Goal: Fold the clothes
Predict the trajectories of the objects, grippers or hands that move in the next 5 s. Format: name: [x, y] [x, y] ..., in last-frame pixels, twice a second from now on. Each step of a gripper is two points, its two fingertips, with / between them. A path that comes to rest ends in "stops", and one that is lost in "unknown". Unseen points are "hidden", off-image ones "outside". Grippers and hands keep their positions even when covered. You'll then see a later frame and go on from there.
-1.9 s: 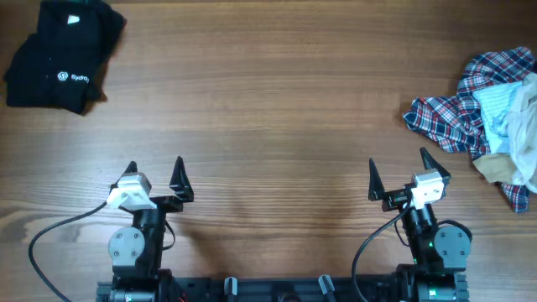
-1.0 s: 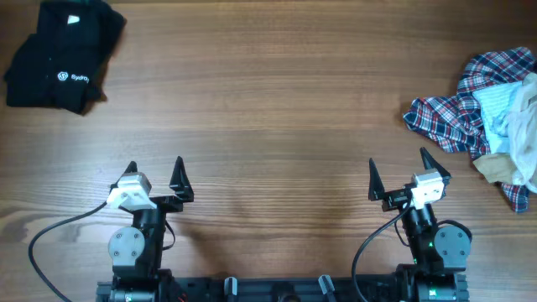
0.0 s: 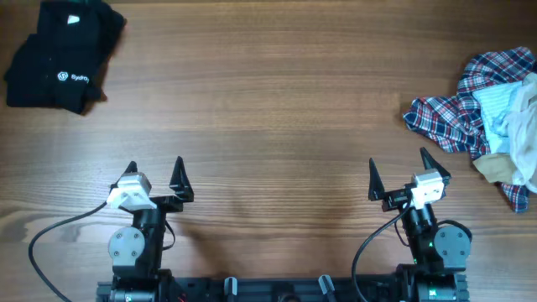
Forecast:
robot's right gripper: [373, 160]/[420, 149] [373, 160]/[420, 149] [373, 160]/[420, 149] [356, 174]/[403, 146] [380, 143]/[437, 119] [483, 63]/outside [525, 79]/outside [523, 97]/outside [477, 92]/[506, 111] [487, 103]/[501, 139] [486, 112]/[496, 144]

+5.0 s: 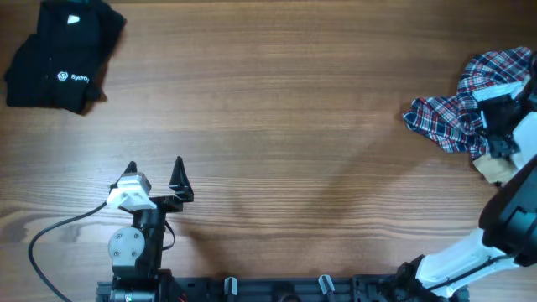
light blue striped garment: [499, 116] [499, 116] [500, 114] [465, 106] [375, 93] [286, 80] [271, 96] [274, 115] stops
robot's left gripper: [134, 163]/[176, 158] [134, 163]/[176, 158] [134, 163]/[176, 158] [134, 163]/[176, 158] [134, 163]/[176, 158] [134, 163]/[176, 158] [134, 163]/[176, 158] [134, 163]/[176, 158] [134, 163]/[176, 158] [134, 163]/[176, 158] [170, 156]/[209, 169]
robot's right gripper: [486, 112]/[496, 144] [495, 111]/[501, 135] [499, 122]/[499, 122] [528, 61]/[528, 62] [423, 29]/[423, 29] [289, 50]/[289, 50] [245, 68]/[249, 70] [312, 76]/[321, 79] [301, 85]/[319, 82] [290, 107]/[303, 99] [283, 116]/[296, 105]

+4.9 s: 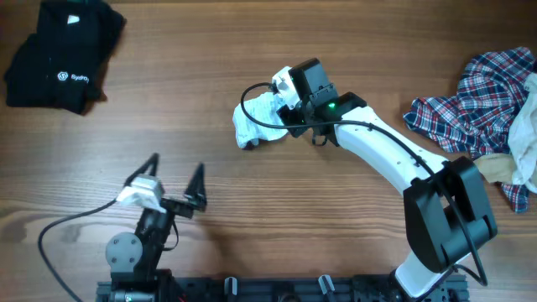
light blue striped garment: [274, 115] [274, 115] [274, 115] [274, 115] [274, 115] [274, 114] [265, 104] [255, 92] [260, 92] stops
robot's left gripper: [158, 154]/[199, 163] [187, 155]/[221, 169] [162, 157]/[198, 155] [148, 164]/[185, 155] [148, 164]/[184, 155] [148, 164]/[184, 155] [148, 164]/[184, 155] [148, 164]/[185, 155] [148, 164]/[185, 155] [183, 137]/[217, 140] [201, 93]/[235, 97]
robot's right gripper: [283, 116]/[296, 105] [269, 132]/[283, 116] [267, 132]/[279, 114] [266, 138]/[276, 122] [267, 141]/[276, 125] [270, 130]/[272, 127] [261, 80]/[261, 80] [250, 69]/[251, 68] [272, 38]/[276, 34] [332, 57]/[356, 53] [363, 54]/[387, 57]

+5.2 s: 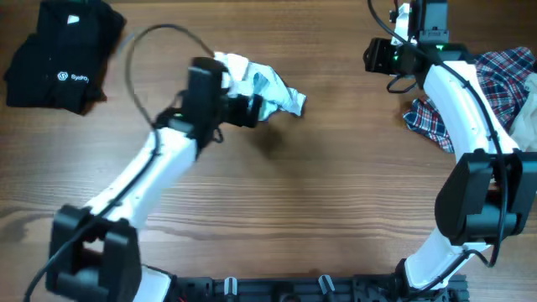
light blue striped garment: [262, 91] [262, 91] [262, 91] [263, 91] [263, 91] [265, 92] [272, 102] [306, 126] [341, 139] [356, 124] [366, 110]
robot's left gripper: [220, 86]/[258, 99] [214, 78]/[249, 95] [221, 86]/[250, 104] [225, 88]/[249, 105] [231, 94]/[234, 96] [231, 86]/[231, 86] [249, 69]/[249, 69] [307, 87]/[308, 87] [341, 95]/[342, 95] [373, 75]/[373, 76] [346, 48]/[347, 48]
robot's right gripper: [366, 57]/[389, 60] [365, 64]/[388, 67] [365, 64]/[388, 68] [365, 66]/[388, 70] [365, 68]/[388, 71] [364, 69]/[386, 72] [363, 73]/[384, 76] [377, 65]/[399, 70] [414, 66]/[434, 76] stops

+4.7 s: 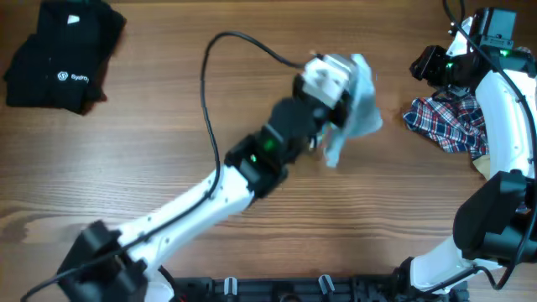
light blue striped garment: [352, 109] [377, 111] [314, 101] [259, 93] [255, 93] stops
robot's left gripper: [350, 59]/[350, 59] [374, 52]/[374, 53] [289, 54]/[291, 54] [170, 82]/[209, 69] [193, 96]/[224, 87] [192, 91]/[223, 84] [194, 88]/[220, 85] [190, 95]/[221, 93] [165, 82]/[196, 80] [176, 92]/[207, 94] [186, 84]/[213, 88]
robot's right gripper: [412, 68]/[432, 78] [411, 69]/[431, 80] [410, 72]/[430, 83] [402, 72]/[421, 83] [346, 75]/[369, 79] [346, 80]/[367, 84] [339, 84]/[360, 88] [339, 83]/[360, 87] stops

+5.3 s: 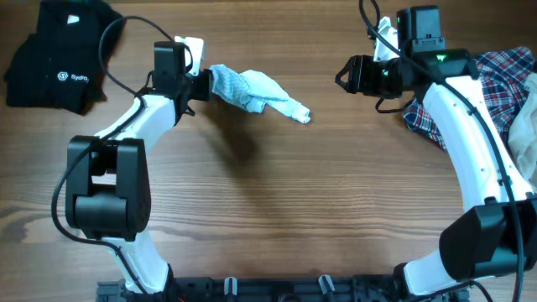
light blue striped garment: [255, 91] [254, 91] [249, 85] [340, 114] [276, 115] [292, 125] [281, 127] [266, 126] stops
robot's left gripper: [193, 74]/[209, 77] [205, 77]/[205, 77] [240, 42]/[240, 42] [320, 65]/[321, 65] [332, 64]/[333, 64] [307, 65]/[307, 65] [208, 95]/[230, 92] [235, 101]/[263, 100] [232, 113]/[263, 116] [229, 128]/[251, 130] [237, 126]/[245, 126]
robot's right gripper: [338, 79]/[359, 83] [338, 79]/[359, 83] [338, 81]/[359, 84] [362, 83]/[382, 90] [431, 79]/[449, 93] [434, 80]/[452, 95] [433, 80]/[451, 95] [411, 81]/[430, 94] stops

